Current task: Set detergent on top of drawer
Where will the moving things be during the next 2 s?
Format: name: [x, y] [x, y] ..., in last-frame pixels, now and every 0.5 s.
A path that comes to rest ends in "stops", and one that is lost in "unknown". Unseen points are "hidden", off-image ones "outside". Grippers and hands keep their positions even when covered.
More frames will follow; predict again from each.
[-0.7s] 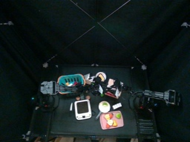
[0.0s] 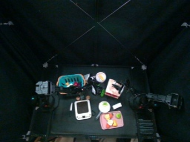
robot's right gripper: [115, 84] [113, 82] [111, 81] [113, 82] [113, 83]

